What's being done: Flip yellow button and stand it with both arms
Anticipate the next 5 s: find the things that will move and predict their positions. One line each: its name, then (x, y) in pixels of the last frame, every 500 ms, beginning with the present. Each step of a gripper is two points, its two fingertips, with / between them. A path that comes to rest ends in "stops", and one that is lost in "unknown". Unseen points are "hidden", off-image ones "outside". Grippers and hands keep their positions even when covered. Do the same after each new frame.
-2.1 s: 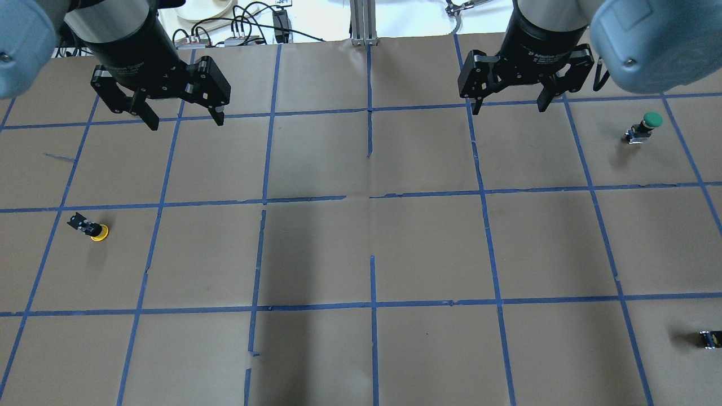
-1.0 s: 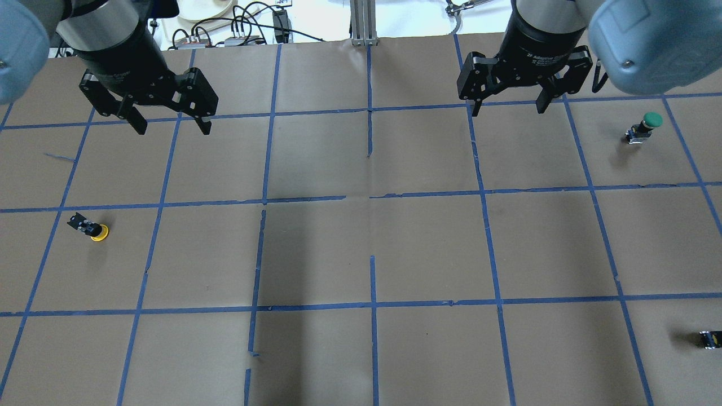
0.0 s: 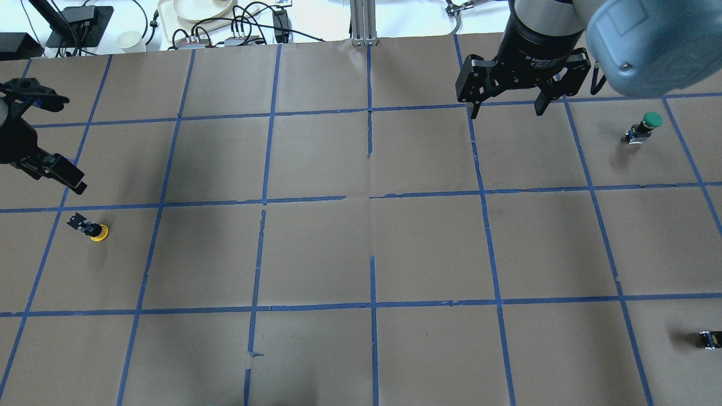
yellow push button: (89, 228) (89, 228) (89, 228) (89, 228) (87, 225) (102, 211) (166, 195) (241, 159) (316, 123) (365, 104) (372, 93)
robot's left gripper: (41, 175)/(81, 188) (53, 197)/(84, 213) (66, 211)/(94, 227) (73, 216)/(98, 231) (79, 218)/(92, 225) (91, 205)/(105, 210) (168, 185)/(182, 187) (276, 164)/(288, 157) (335, 124)/(341, 104) (358, 109)/(361, 82) (366, 101)/(365, 72)
robot's right gripper: (475, 114)/(535, 111) (473, 117)/(534, 114) (475, 118)/(535, 114) (475, 116)/(535, 113) (473, 117)/(533, 113) (473, 116)/(534, 113) (474, 117)/(534, 113) (478, 114)/(539, 111) (504, 101)/(565, 109) (492, 85)/(534, 132) (448, 9)/(463, 90)

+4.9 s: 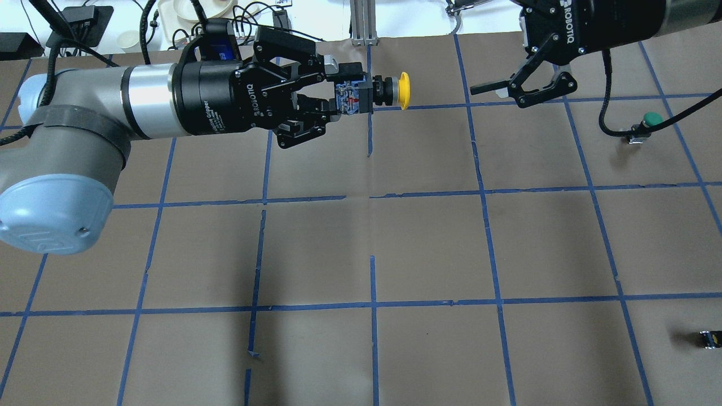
yellow push button: (372, 94) (371, 85) (371, 81) (370, 77) (369, 75) (369, 74) (373, 65) (407, 67) (494, 139) (552, 171) (608, 181)
robot's left gripper: (366, 102)/(365, 73) (366, 94)/(364, 64) (366, 89)/(364, 58) (366, 86)/(363, 54) (365, 85)/(362, 53) (365, 87)/(362, 54) (354, 109)/(348, 38) (323, 122)/(326, 61) (274, 155)/(294, 110) (222, 155)/(259, 124) (169, 168)/(222, 155)
robot's right gripper: (453, 13)/(469, 92) (413, 35)/(429, 118) (404, 40)/(421, 122) (397, 40)/(415, 120) (389, 56)/(398, 97) (389, 57)/(396, 95) (392, 49)/(400, 87) (431, 41)/(442, 73) (499, 125)/(518, 133) (560, 171)/(573, 161) (640, 182)/(642, 164)

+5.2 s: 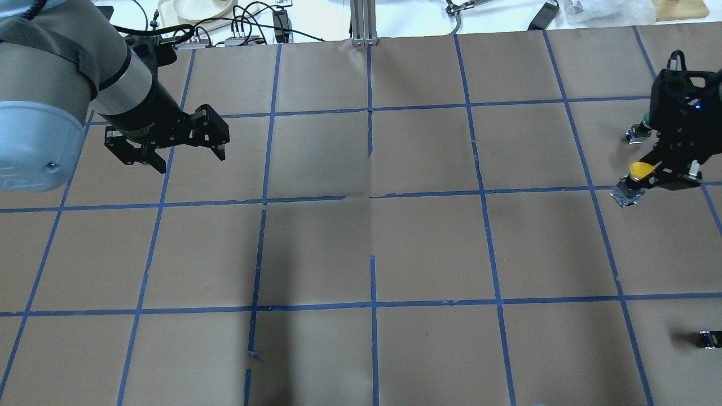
yellow push button: (632, 185) (689, 199) (690, 207) (684, 213) (686, 220) (688, 226) stops
robot's left gripper: (159, 170)/(215, 162) (154, 159)/(212, 157) (153, 152)/(210, 148) (153, 153)/(210, 148) (165, 152)/(220, 144) stops
robot's right gripper: (668, 189)/(666, 169) (708, 200)/(699, 180) (704, 207)/(690, 191) (696, 215)/(680, 201) (700, 226)/(684, 212) (705, 224)/(687, 210) (719, 225)/(686, 196) outside/(713, 135) outside/(688, 80) (680, 118)/(658, 68) (563, 123)/(575, 77)

